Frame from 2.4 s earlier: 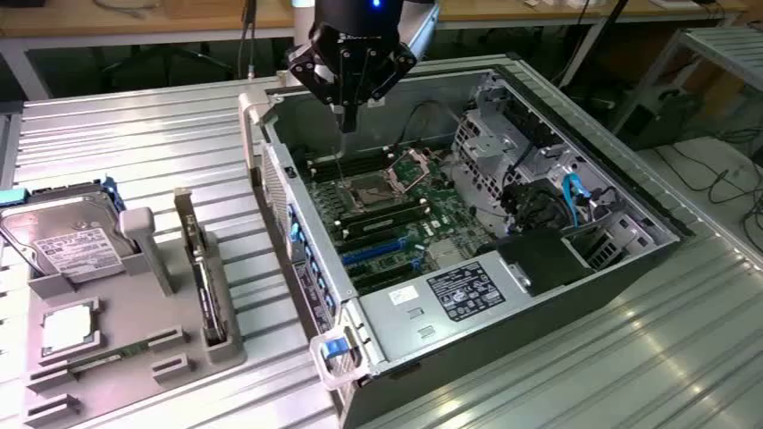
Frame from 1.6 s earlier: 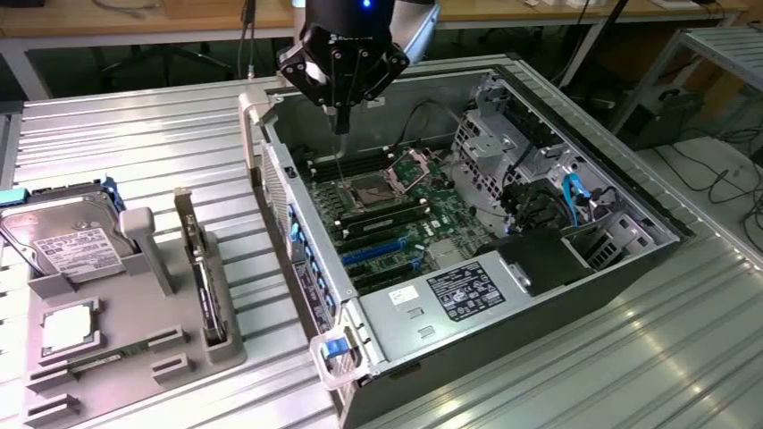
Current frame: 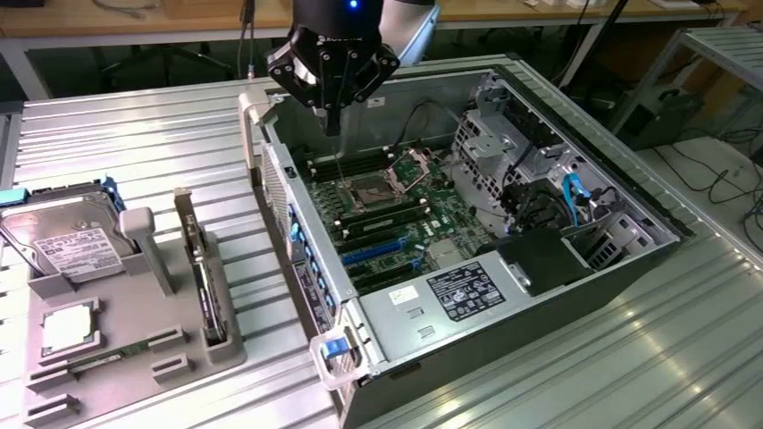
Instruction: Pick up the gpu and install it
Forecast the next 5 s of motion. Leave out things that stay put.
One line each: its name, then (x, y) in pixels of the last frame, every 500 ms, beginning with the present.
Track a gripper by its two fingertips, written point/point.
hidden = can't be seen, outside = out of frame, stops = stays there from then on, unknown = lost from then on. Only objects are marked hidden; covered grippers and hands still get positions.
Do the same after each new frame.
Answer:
gripper: (331, 131)/(330, 131) (328, 132)/(328, 132) (325, 132)/(325, 132) (323, 133)/(323, 133) (321, 133)/(321, 133) (319, 134)/(319, 134) (317, 134)/(317, 134) (314, 135)/(314, 135) (312, 136)/(312, 136) stops

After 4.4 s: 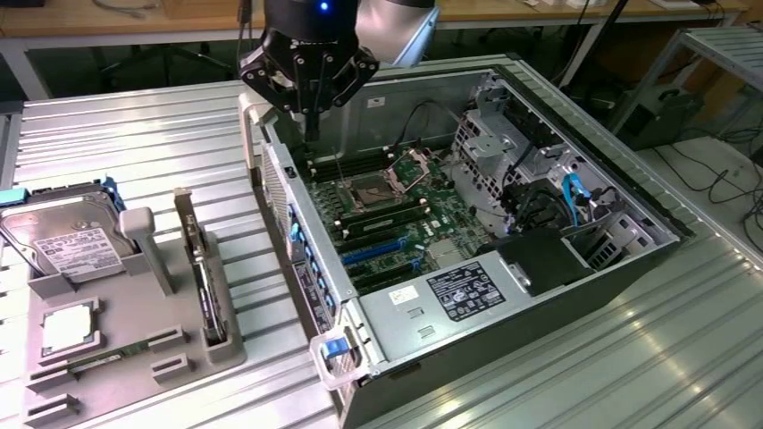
gripper: (311, 136)/(310, 136) (308, 137)/(307, 137) (305, 138)/(305, 138) (303, 138)/(302, 139) (300, 139)/(299, 140) (297, 140)/(296, 140) (294, 141)/(293, 141) (291, 142)/(290, 142) (288, 143)/(288, 143) stops

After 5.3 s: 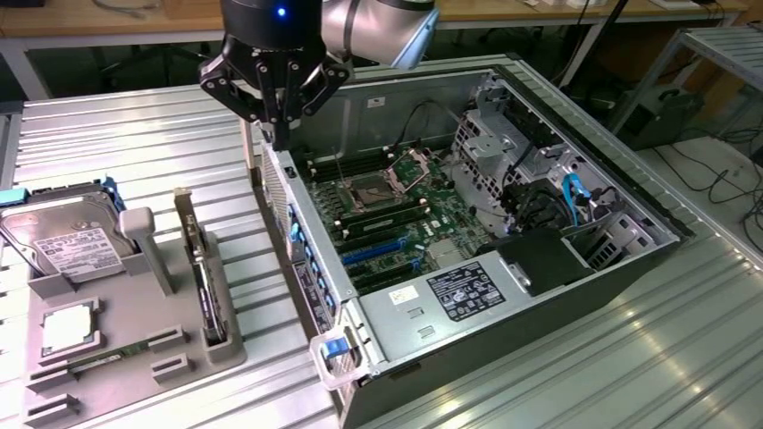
gripper: (282, 145)/(282, 146) (280, 146)/(279, 146) (278, 147)/(277, 147) (276, 148)/(275, 148) (273, 149)/(273, 149) (271, 150)/(270, 150) (267, 152)/(267, 152) (262, 153)/(262, 153) (258, 155)/(257, 155) (254, 156)/(254, 157) (251, 158)/(250, 158)

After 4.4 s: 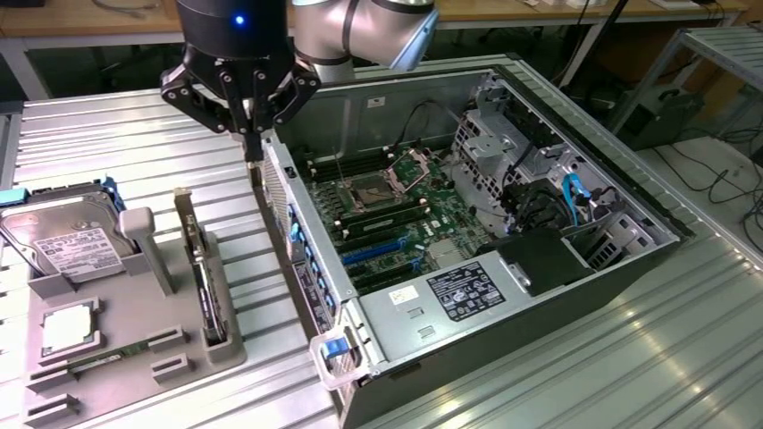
gripper: (255, 156)/(255, 156) (252, 158)/(251, 158) (248, 159)/(248, 159) (245, 160)/(245, 160) (242, 162)/(241, 162) (239, 163)/(238, 163) (235, 165)/(235, 165) (232, 166)/(231, 166) (228, 168)/(227, 168) (223, 170)/(223, 170) (220, 171)/(219, 171)

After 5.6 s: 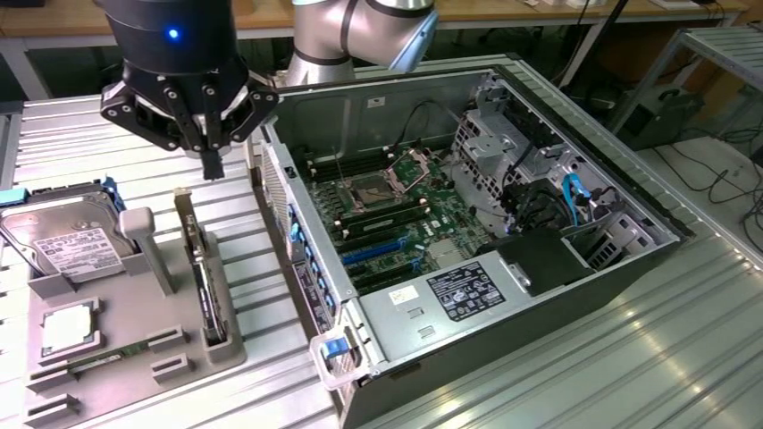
gripper: (215, 173)/(214, 173) (210, 176)/(210, 176) (199, 186)/(198, 186) (190, 191)/(189, 191) (189, 192)/(188, 193) (175, 195)/(174, 196) (159, 199)/(158, 199) (159, 199)/(158, 199) (159, 199)/(158, 199) (159, 199)/(158, 199) (171, 197)/(146, 202)

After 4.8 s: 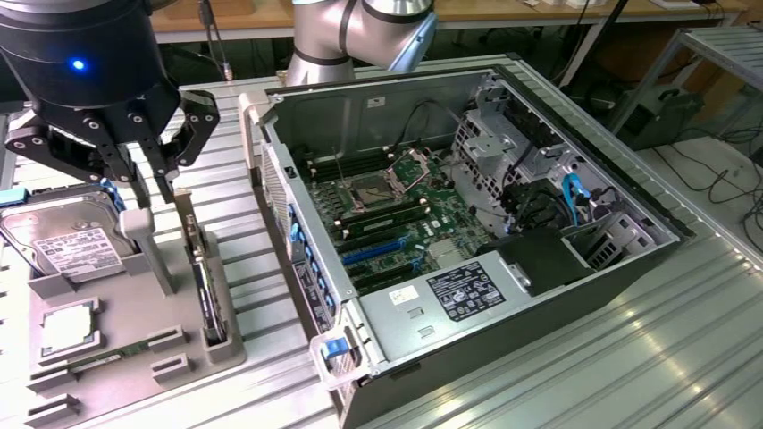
gripper: (167, 198)/(150, 201) (177, 195)/(139, 203) (188, 192)/(126, 205) (191, 191)/(122, 205) (192, 194)/(123, 209) (193, 196)/(123, 211) (194, 197)/(125, 212) stops

